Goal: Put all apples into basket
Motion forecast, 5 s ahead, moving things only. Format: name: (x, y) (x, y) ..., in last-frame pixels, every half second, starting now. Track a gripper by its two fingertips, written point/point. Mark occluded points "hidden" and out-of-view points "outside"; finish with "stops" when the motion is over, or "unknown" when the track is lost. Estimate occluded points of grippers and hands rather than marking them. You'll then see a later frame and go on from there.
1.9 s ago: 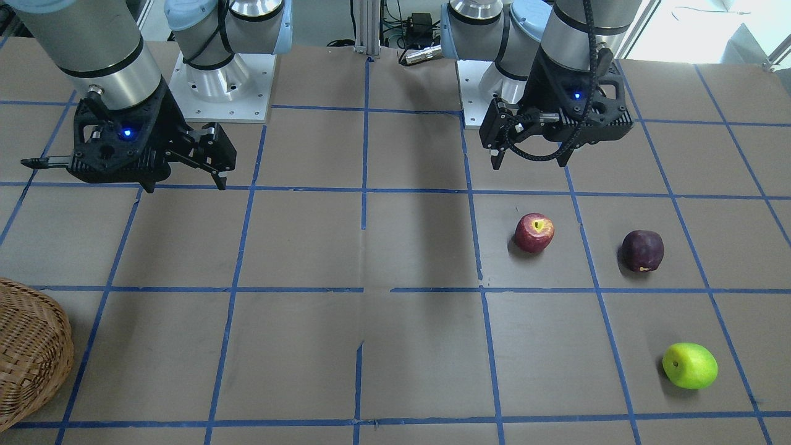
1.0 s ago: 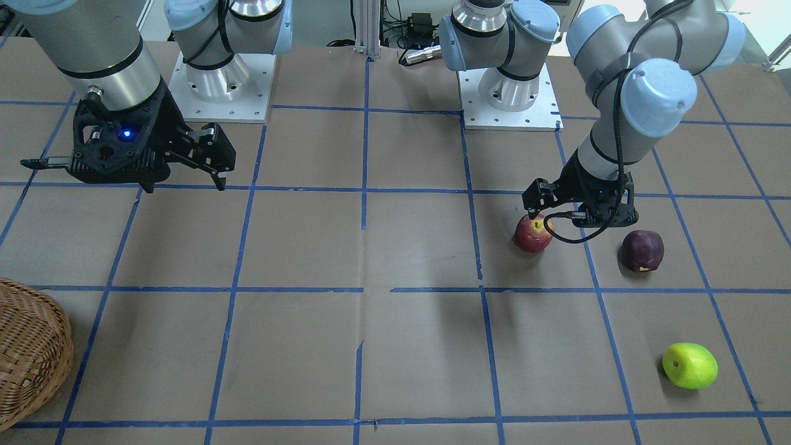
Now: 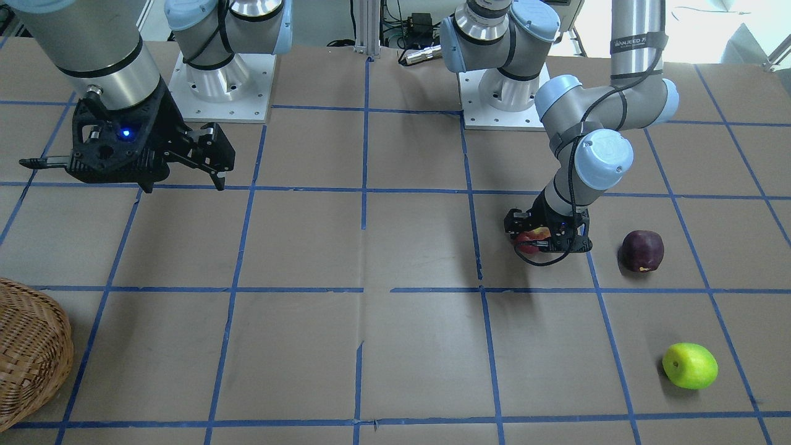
red apple: (533, 236) (469, 250) (421, 264) (398, 278) (375, 291) (360, 301) (359, 307) (358, 312) (356, 316) (317, 318) (188, 320)
dark purple apple: (641, 251) (641, 251) (641, 251) (641, 251) (641, 251) (641, 251) (641, 251) (641, 251) (641, 251) (630, 252) (591, 258)
robot's left gripper: (546, 234)/(511, 234) (506, 245)/(472, 248) (416, 259)/(382, 268) (383, 267)/(344, 280) (431, 274)/(386, 285) (556, 278)/(509, 284) (661, 271)/(612, 266) (675, 253)/(632, 244) (662, 252)/(622, 244) (655, 254)/(621, 247) (623, 255)/(591, 250)
robot's right gripper: (221, 187)/(156, 189) (221, 187)/(156, 189) (220, 188)/(155, 190) (220, 187)/(155, 189) (219, 182)/(153, 184) (230, 199)/(166, 201) (324, 264)/(267, 263) (371, 303)/(322, 297) (377, 322)/(333, 314) (369, 322)/(332, 316) (260, 331)/(217, 329)

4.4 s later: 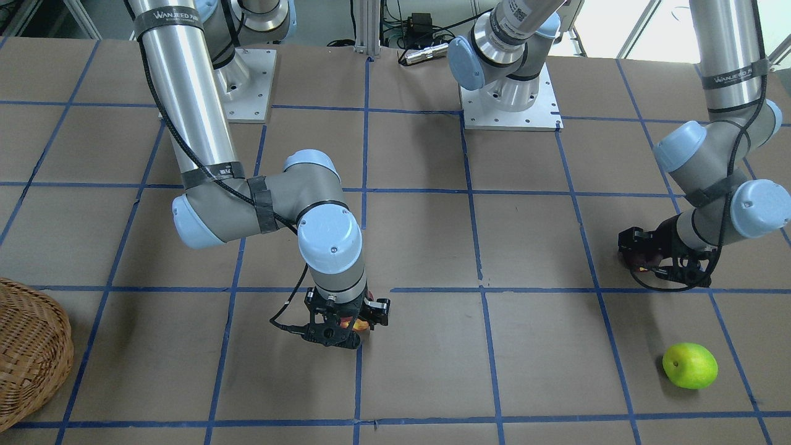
red apple: (355, 318) (226, 319) (123, 325) (65, 337) (6, 350) (1, 342) (2, 334) (4, 327) stops
dark purple apple: (641, 251) (602, 256) (545, 263) (458, 274) (371, 285) (361, 282) (361, 282) (361, 282) (361, 282) (361, 286) (284, 308)
green apple: (690, 366) (690, 366) (690, 366) (690, 366) (690, 366) (690, 366) (690, 366) (690, 366) (690, 366) (690, 366) (647, 354)
robot's left gripper: (656, 255)/(619, 247) (642, 253)/(610, 246) (538, 263)/(506, 265) (416, 268)/(384, 277) (379, 272)/(345, 282) (430, 278)/(389, 293) (571, 297)/(523, 308) (692, 337)/(639, 334) (730, 375)/(680, 362) (712, 378)/(667, 365) (700, 369)/(665, 361)
robot's right gripper: (371, 325)/(335, 318) (316, 324)/(276, 320) (94, 338)/(44, 344) (12, 341)/outside (17, 352)/outside (33, 366)/outside (213, 348)/(154, 363) (365, 286)/(318, 304) (378, 270)/(335, 287) (379, 268)/(340, 284) (361, 281)/(326, 294)

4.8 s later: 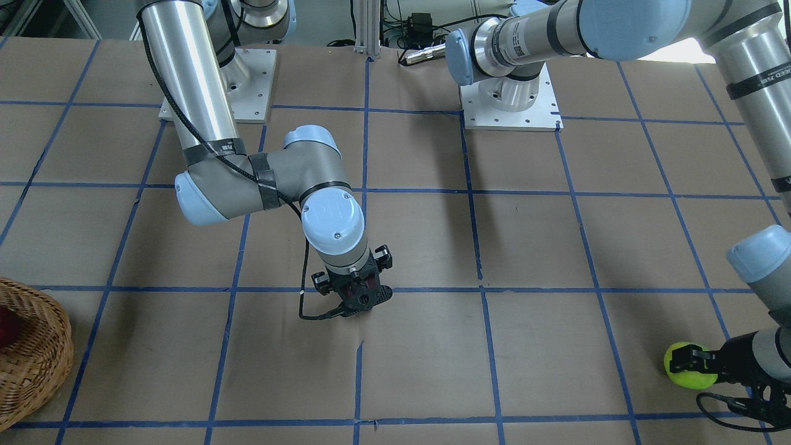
dark purple apple: (361, 290) (199, 327) (52, 360) (35, 363) (26, 365) stops
green apple: (690, 366) (599, 342) (508, 318) (408, 300) (355, 290) (356, 288) (356, 287) (357, 287) (357, 288) (259, 312) (143, 340)
robot's left gripper: (707, 377)/(669, 366) (663, 353)/(627, 348) (524, 321)/(486, 327) (392, 287)/(357, 294) (381, 273)/(337, 283) (442, 201)/(391, 210) (524, 147)/(471, 155) (569, 166)/(512, 174) (557, 165)/(498, 166) (557, 159)/(498, 158) (559, 157)/(500, 157)
robot's right gripper: (373, 275)/(341, 288) (305, 300)/(264, 310) (83, 341)/(33, 349) (30, 348)/outside (26, 352)/outside (97, 335)/(36, 348) (314, 295)/(261, 310) (378, 272)/(334, 285) (376, 276)/(335, 289) (340, 296)/(304, 304) (135, 335)/(84, 344)

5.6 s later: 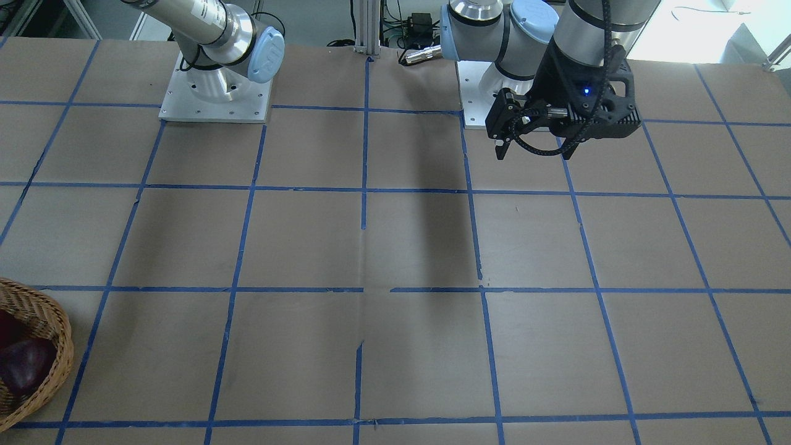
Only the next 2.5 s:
robot's right gripper: outside outside outside (180, 236)/(107, 248) (228, 179)/(160, 190) (215, 200)/(154, 202)

